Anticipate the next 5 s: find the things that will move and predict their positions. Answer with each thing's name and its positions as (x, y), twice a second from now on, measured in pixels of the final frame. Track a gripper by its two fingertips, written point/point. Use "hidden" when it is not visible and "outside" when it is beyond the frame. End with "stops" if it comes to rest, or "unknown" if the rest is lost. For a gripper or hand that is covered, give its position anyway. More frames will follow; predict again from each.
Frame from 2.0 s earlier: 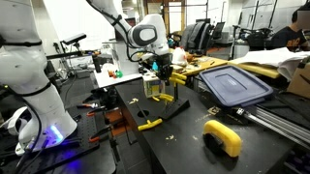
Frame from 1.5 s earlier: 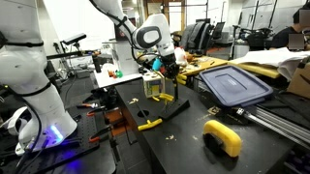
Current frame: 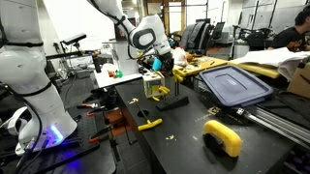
black stand with yellow hex keys: (172, 94) (172, 93) (172, 93) (173, 93) (174, 93) (176, 93) (182, 92) stops
gripper: (172, 76)/(172, 76) (172, 74)/(172, 74) (169, 77)/(169, 77) (172, 78)/(172, 78) (173, 77)/(173, 77) (178, 77)/(178, 77) (183, 77)/(183, 77) (171, 73)/(171, 73) (159, 63)/(159, 63) (148, 60)/(148, 60) (136, 67)/(137, 63)

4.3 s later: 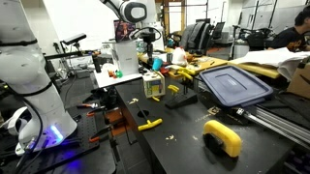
gripper: (151, 61)/(151, 61) (144, 63)/(144, 62) (133, 65)/(134, 60) (149, 61)/(151, 55) (156, 65)/(158, 59) (158, 69)/(161, 63) (156, 72)/(160, 66) (156, 77)/(160, 70) (158, 77)/(162, 70) (158, 77)/(160, 73) (158, 76)/(158, 75)

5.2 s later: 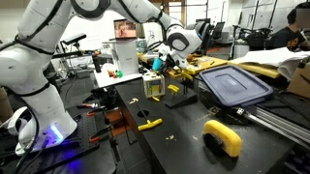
thin yellow T-handle hex key: (155, 80) (156, 71) (158, 62) (161, 58) (163, 59) (166, 59) (168, 62) (172, 66) (176, 69) (177, 71) (177, 72)
gripper: (158, 76)/(158, 74) (158, 67)/(158, 66) (159, 56)/(159, 55) (162, 49)/(163, 48) (167, 50)/(167, 50) (168, 52)/(168, 51) (168, 54)/(168, 54) (171, 58)/(172, 57) (176, 60)/(177, 60) (177, 62)/(178, 62) (177, 64)/(178, 63)

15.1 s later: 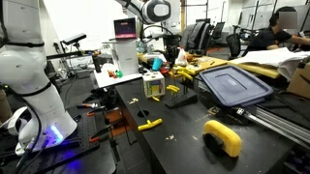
gripper: (172, 67)/(173, 67) (171, 68)/(173, 67) (171, 68)/(173, 68) (171, 69)/(172, 69) (170, 70)/(172, 69) (171, 70)/(172, 69) (171, 70)/(173, 70) (171, 71)/(173, 70) (171, 70)/(173, 70) (170, 70)/(172, 70) (169, 73)/(172, 72)

